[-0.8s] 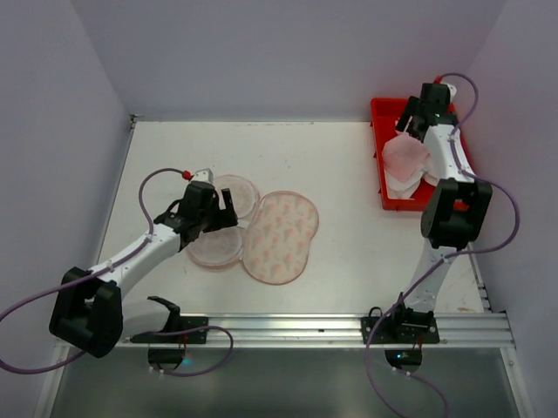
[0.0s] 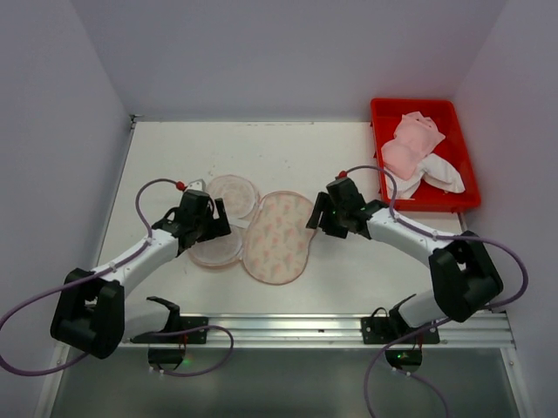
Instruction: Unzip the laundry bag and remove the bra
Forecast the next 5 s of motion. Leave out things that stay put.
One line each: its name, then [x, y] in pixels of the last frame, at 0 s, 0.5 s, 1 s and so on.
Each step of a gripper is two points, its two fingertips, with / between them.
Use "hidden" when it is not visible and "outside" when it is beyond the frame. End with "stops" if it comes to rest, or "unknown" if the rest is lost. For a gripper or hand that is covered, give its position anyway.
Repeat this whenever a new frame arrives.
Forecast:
pink floral mesh laundry bag: [255, 230] [259, 227] [281, 223] [296, 223] [286, 228] [282, 228] stops
robot's left gripper: [203, 234]/[229, 227] [210, 237]/[235, 231] [253, 246]/[274, 242] [263, 245]/[284, 241] [233, 256]/[247, 251] [245, 250]/[252, 248] [245, 251]/[255, 248] [211, 220]/[236, 211] [131, 180]/[167, 170] [96, 201]/[136, 189] [106, 208]/[144, 198]
robot's right gripper: [308, 225]/[325, 231] [307, 238]/[310, 240] [328, 216]/[328, 216] [321, 193]/[321, 193] [295, 208]/[295, 208] [268, 217]/[268, 217] [250, 232]/[260, 233] [318, 154]/[347, 159] [431, 165]/[470, 174] [449, 209]/[490, 212] [434, 219]/[473, 217]

